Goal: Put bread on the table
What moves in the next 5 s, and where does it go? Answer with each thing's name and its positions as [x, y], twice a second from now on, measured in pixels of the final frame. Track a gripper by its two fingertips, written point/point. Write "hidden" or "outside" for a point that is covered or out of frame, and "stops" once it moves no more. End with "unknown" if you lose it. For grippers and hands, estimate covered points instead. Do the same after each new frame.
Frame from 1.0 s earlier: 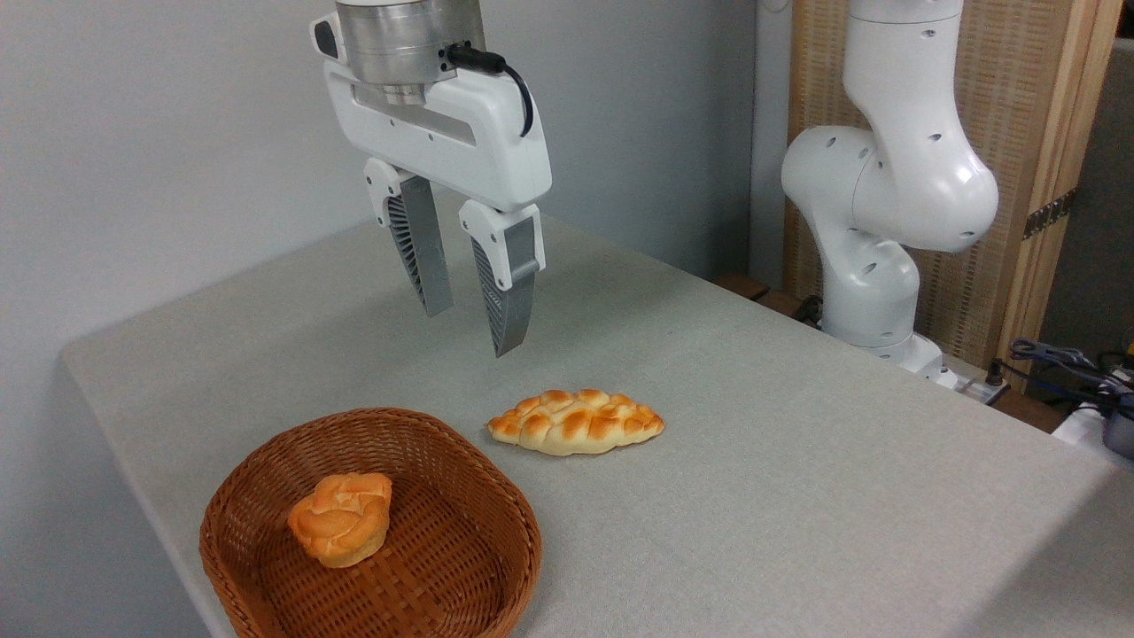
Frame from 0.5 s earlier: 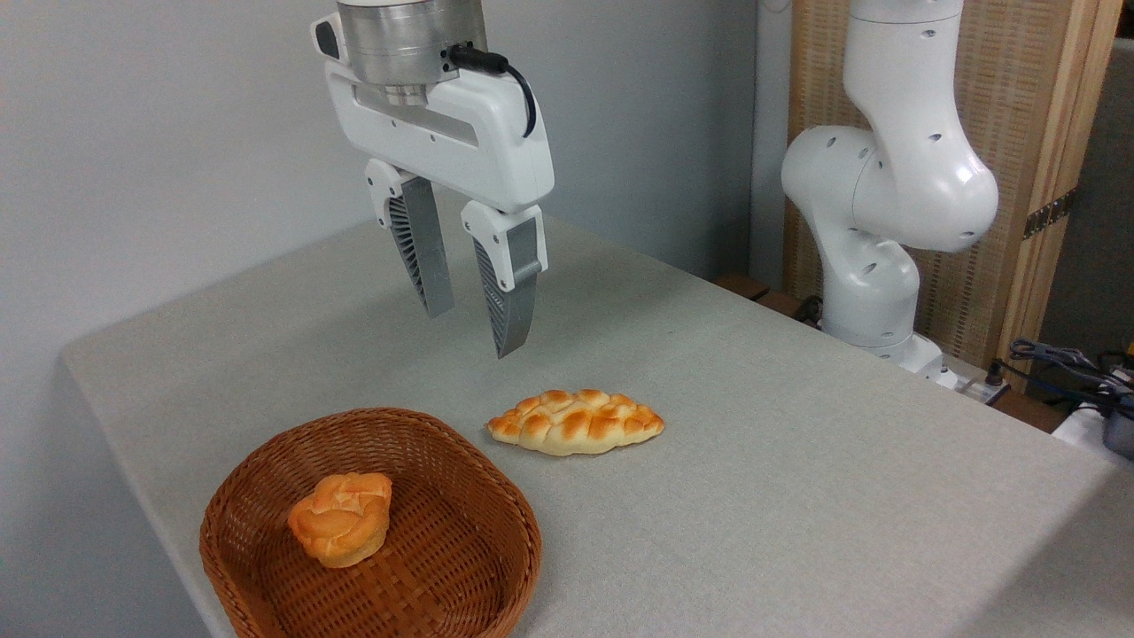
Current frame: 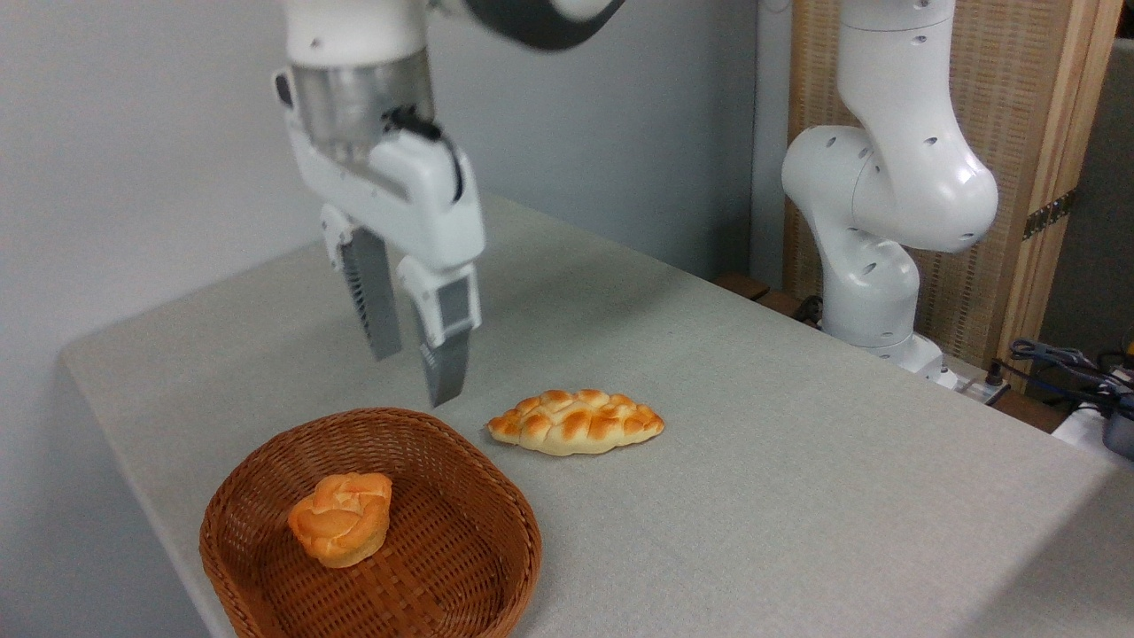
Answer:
round orange bread roll: [342, 517] [342, 517] [342, 517] [341, 517] [358, 486] [475, 441] [628, 449] [662, 473] [673, 491] stops
robot gripper: [386, 354]/[445, 401] [351, 450]/[369, 498] [348, 482]/[359, 533] [346, 503]/[352, 546] [367, 474]/[372, 502] [488, 427]/[490, 457] [644, 429]/[634, 471] [672, 429]/[655, 492] [622, 393]/[622, 458] [525, 331]/[559, 382] [461, 295]/[515, 341]

